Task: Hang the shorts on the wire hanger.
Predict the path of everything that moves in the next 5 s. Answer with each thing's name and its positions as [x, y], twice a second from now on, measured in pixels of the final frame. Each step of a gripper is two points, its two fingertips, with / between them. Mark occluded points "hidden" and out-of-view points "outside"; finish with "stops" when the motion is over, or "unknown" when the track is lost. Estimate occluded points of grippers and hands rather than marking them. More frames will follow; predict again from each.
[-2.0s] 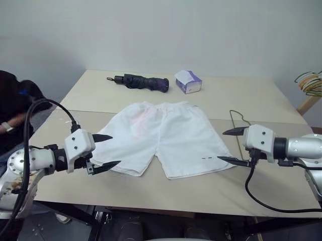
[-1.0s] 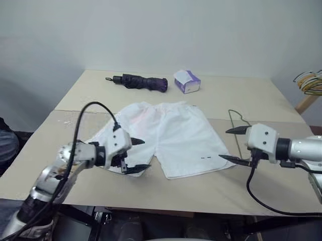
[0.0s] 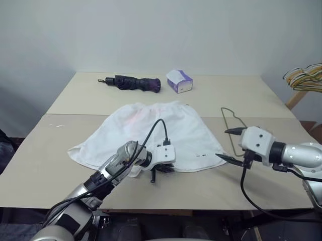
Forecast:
white shorts: [149, 138] [143, 137] [120, 139] [119, 140] [119, 140] [118, 139] [114, 138] [107, 135] [107, 136] [124, 131] [145, 127]
green wire hanger: [238, 131] [233, 130] [239, 132] [238, 131] [239, 132] [238, 131] [234, 130] [235, 130] [237, 131] [233, 129] [227, 127]
left gripper: [174, 167]/[175, 171] [147, 160]/[147, 163] [96, 147]/[95, 153] [97, 155]/[95, 174] [130, 168]/[130, 191] [131, 176]/[131, 194] [123, 179]/[124, 183] [105, 165]/[107, 169] [100, 167]/[101, 171] [108, 155]/[109, 159] [120, 140]/[120, 144]
right gripper: [224, 132]/[215, 154] [224, 131]/[215, 153] [221, 131]/[212, 153] [220, 131]/[211, 153] [219, 132]/[209, 152] [211, 129]/[202, 150] [192, 123]/[185, 143] [170, 122]/[169, 139] [164, 127]/[165, 130] [179, 133]/[179, 136] [195, 137]/[195, 140]

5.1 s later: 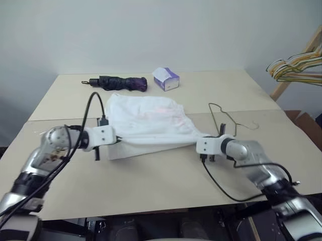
white shorts: [149, 126] [143, 140] [141, 153] [139, 154] [138, 154] [137, 154] stops
green wire hanger: [226, 126] [231, 129] [233, 131] [232, 130] [232, 129] [231, 129] [230, 129] [229, 130] [227, 129] [225, 129] [195, 82]
left gripper: [122, 138]/[122, 141] [105, 168]/[104, 172] [94, 192]/[92, 203] [112, 169]/[112, 186] [129, 147]/[131, 170] [140, 132]/[144, 159] [143, 132]/[146, 159] [145, 133]/[148, 159] [145, 127]/[150, 152] [144, 122]/[151, 146] [168, 96]/[170, 96]
right gripper: [198, 138]/[198, 141] [193, 158]/[193, 161] [192, 170]/[191, 182] [201, 157]/[200, 166] [210, 145]/[209, 150] [217, 137]/[217, 140] [215, 140]/[214, 142] [212, 142]/[212, 144] [214, 143]/[214, 145] [216, 144]/[216, 146] [198, 115]/[197, 117]

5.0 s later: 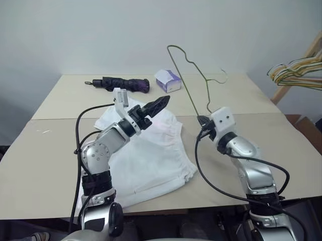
green wire hanger: [195, 82] [163, 81] [163, 85] [163, 86] [153, 75] [144, 59] [150, 61] [153, 57] [184, 44] [207, 104] [224, 152]
left gripper: [168, 96]/[170, 96] [167, 88]/[169, 88] [164, 91]/[166, 90] [161, 90]/[162, 89] [150, 83]/[152, 83] [140, 75]/[142, 77] [146, 75]/[148, 77] [144, 76]/[147, 80] [145, 93]/[154, 106] [142, 114]/[151, 131] [140, 132]/[149, 151]
right gripper: [198, 115]/[197, 117] [178, 121]/[177, 123] [177, 121]/[175, 125] [180, 119]/[173, 127] [189, 116]/[177, 134] [180, 133]/[180, 146] [174, 126]/[174, 134] [173, 126]/[172, 128] [182, 112]/[181, 114] [212, 153]/[211, 155] [235, 187]/[234, 189]

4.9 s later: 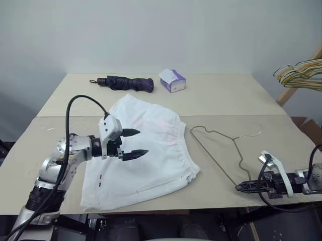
white shorts: [138, 154] [140, 154] [140, 153] [141, 151] [142, 149] [142, 147] [138, 150] [134, 154] [131, 156] [128, 157] [126, 155]
green wire hanger: [225, 152] [219, 153] [210, 146] [202, 137] [197, 128] [190, 117] [177, 122] [164, 126] [156, 129] [153, 128] [149, 121]
left gripper: [140, 132]/[148, 151] [141, 134]/[149, 153] [143, 134]/[151, 153] [145, 133]/[154, 152] [146, 133]/[155, 152] [147, 133]/[156, 152] [142, 125]/[146, 145] [137, 118]/[135, 137] [135, 118]/[134, 132] [132, 119]/[137, 128] [132, 118]/[134, 120]
right gripper: [236, 186]/[235, 188] [232, 190]/[232, 192] [227, 182]/[226, 184] [220, 170]/[219, 172] [214, 159]/[214, 161] [209, 148]/[208, 150] [201, 145]/[200, 147] [193, 143]/[192, 145] [188, 141]/[187, 143] [187, 140]/[186, 144] [189, 133]/[185, 142]

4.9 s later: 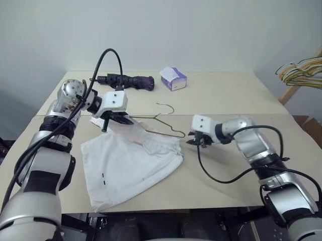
white shorts: [127, 156] [122, 152] [121, 151] [128, 149] [138, 150] [151, 147] [157, 145] [159, 144] stops
green wire hanger: [150, 125] [147, 105] [146, 103] [141, 107] [141, 113] [150, 116] [154, 115] [154, 112] [154, 112] [154, 112] [156, 111]
left gripper: [132, 122]/[134, 124] [131, 104]/[132, 106] [129, 102]/[130, 104] [122, 106]/[124, 108] [119, 112]/[120, 114] [129, 116]/[130, 118] [135, 116]/[137, 117] [136, 114]/[137, 116] [135, 114]/[136, 116] [136, 112]/[137, 114] [133, 105]/[139, 114]
right gripper: [188, 134]/[186, 142] [195, 129]/[185, 142] [168, 143]/[166, 145] [177, 135]/[176, 137] [188, 128]/[187, 130] [190, 115]/[189, 117] [186, 113]/[185, 115] [182, 115]/[180, 118] [185, 104]/[182, 115] [182, 103]/[178, 118] [181, 112]/[179, 117]

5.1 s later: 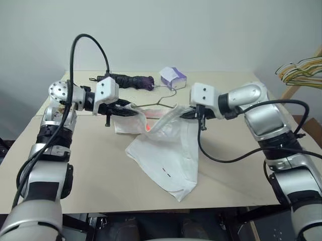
white shorts: [160, 143] [159, 143] [200, 133] [269, 124] [309, 143] [312, 142] [313, 142] [313, 144] [312, 146] [311, 158] [316, 178]
green wire hanger: [156, 111] [163, 108] [225, 97] [314, 98] hidden hidden hidden hidden hidden hidden hidden
left gripper: [133, 103]/[139, 113] [126, 79]/[132, 106] [136, 97]/[145, 119] [146, 92]/[156, 115] [148, 89]/[158, 113] [147, 90]/[158, 115] [147, 89]/[157, 115] [148, 88]/[158, 115] [149, 88]/[158, 116] [132, 101]/[145, 122] [121, 125]/[135, 142]
right gripper: [181, 114]/[180, 117] [187, 117]/[185, 119] [237, 118]/[236, 120] [305, 116]/[307, 125] outside outside outside outside outside [256, 67]/[247, 86] [214, 119]/[193, 139]

